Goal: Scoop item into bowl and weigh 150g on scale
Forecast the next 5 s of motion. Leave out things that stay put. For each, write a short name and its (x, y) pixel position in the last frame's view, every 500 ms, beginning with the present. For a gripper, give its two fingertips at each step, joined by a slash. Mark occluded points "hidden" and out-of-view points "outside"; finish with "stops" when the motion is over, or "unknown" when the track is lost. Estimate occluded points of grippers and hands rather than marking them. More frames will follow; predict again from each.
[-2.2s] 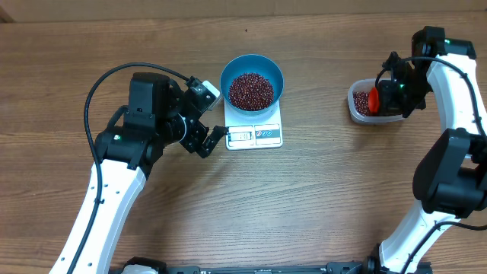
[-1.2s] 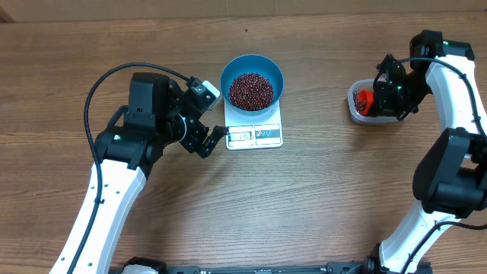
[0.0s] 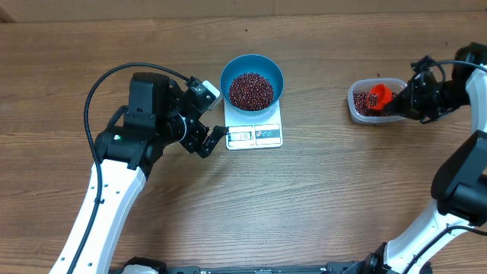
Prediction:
red scoop with blue handle: (384, 99) (383, 94) (368, 86) (331, 72) (286, 72) (269, 73) (263, 67) (263, 63) (263, 63) (262, 66) (261, 68)
robot's right gripper: (386, 110)/(386, 110) (384, 111)/(384, 111) (374, 99)/(374, 99) (336, 84)/(336, 84) (289, 86)/(289, 86) (279, 88)/(279, 88) (271, 84)/(271, 84) (274, 81)/(274, 81) (274, 82)/(274, 82) (275, 83)/(275, 83) (271, 87)/(271, 87)

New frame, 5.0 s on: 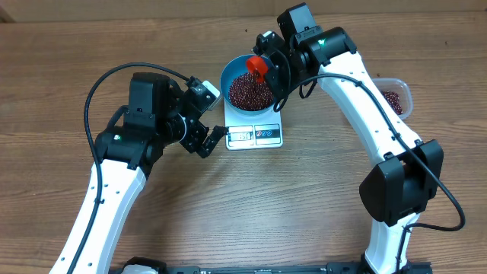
red scoop with blue handle: (261, 68) (270, 67) (316, 53) (368, 56) (389, 76) (401, 88) hidden (390, 88) (387, 86) (381, 92) (382, 95)
robot's right gripper: (271, 87)/(271, 87) (277, 86)/(277, 86) (320, 65)/(320, 65) (388, 74)/(388, 74) (400, 97)/(400, 97) (395, 99)/(395, 99) (401, 99)/(401, 99) (388, 95)/(388, 95) (381, 86)/(381, 86) (377, 92)/(377, 92) (378, 91)/(378, 91)

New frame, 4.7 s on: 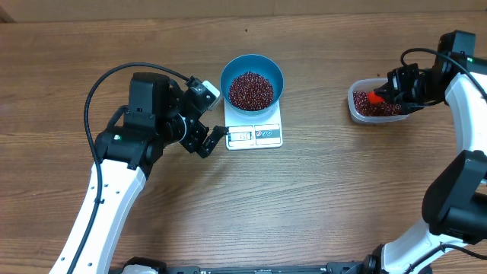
red scoop with blue handle: (380, 96) (383, 94) (385, 92) (382, 90) (369, 93) (367, 104) stops
robot's right gripper: (375, 94)/(375, 94) (379, 88)/(379, 89) (381, 87)/(381, 88) (376, 83)/(376, 83) (359, 88)/(361, 96) (361, 92)/(369, 119) (369, 87)/(378, 115) (387, 67)/(399, 102) (395, 64)/(412, 100) (401, 58)/(418, 90) (392, 70)/(407, 99)

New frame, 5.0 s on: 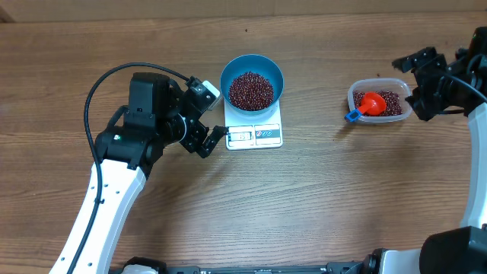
red scoop with blue handle: (368, 107) (368, 107) (368, 107) (368, 107) (368, 106) (367, 104) (367, 100) (370, 96) (369, 90) (365, 81) (377, 62)
robot's right gripper: (392, 70)/(407, 99) (377, 100)/(391, 123) (358, 114)/(370, 132) (347, 110)/(358, 128) (341, 108)/(348, 120) (342, 110)/(344, 114) (342, 114)/(342, 115) (349, 113)/(349, 113) (350, 98)/(350, 98) (351, 101)/(351, 101) (360, 89)/(360, 89)

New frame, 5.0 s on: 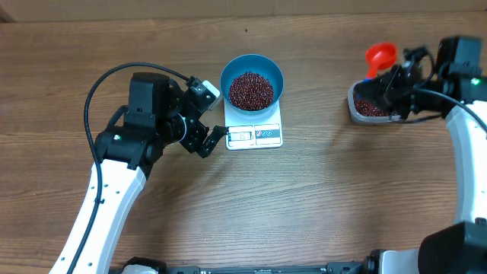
red scoop with blue handle: (377, 62) (352, 12) (285, 39) (271, 55) (257, 70) (251, 75) (253, 79) (250, 83) (248, 80) stops
robot's right gripper: (360, 89)/(360, 89) (344, 54)/(344, 54) (311, 75)/(311, 75) (303, 77)/(303, 77) (290, 92)/(290, 92) (292, 86)/(292, 86) (295, 84)/(295, 84) (292, 86)/(292, 86) (289, 80)/(289, 80) (283, 83)/(283, 83) (286, 90)/(286, 90)

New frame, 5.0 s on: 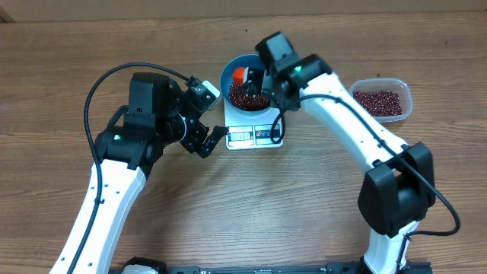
red scoop with blue handle: (246, 78) (249, 79) (260, 64) (328, 55) (371, 88) (375, 96) (377, 102) (374, 100) (364, 100) (365, 101) (369, 105)
robot's right gripper: (286, 90)/(286, 90) (274, 113)/(274, 113) (277, 99)/(278, 99) (327, 87)/(327, 87) (364, 115)/(364, 115) (365, 126)/(365, 126) (365, 118)/(367, 128) (360, 114)/(364, 131) (348, 118)/(353, 138) (348, 119)/(352, 150) (363, 123)/(367, 154)

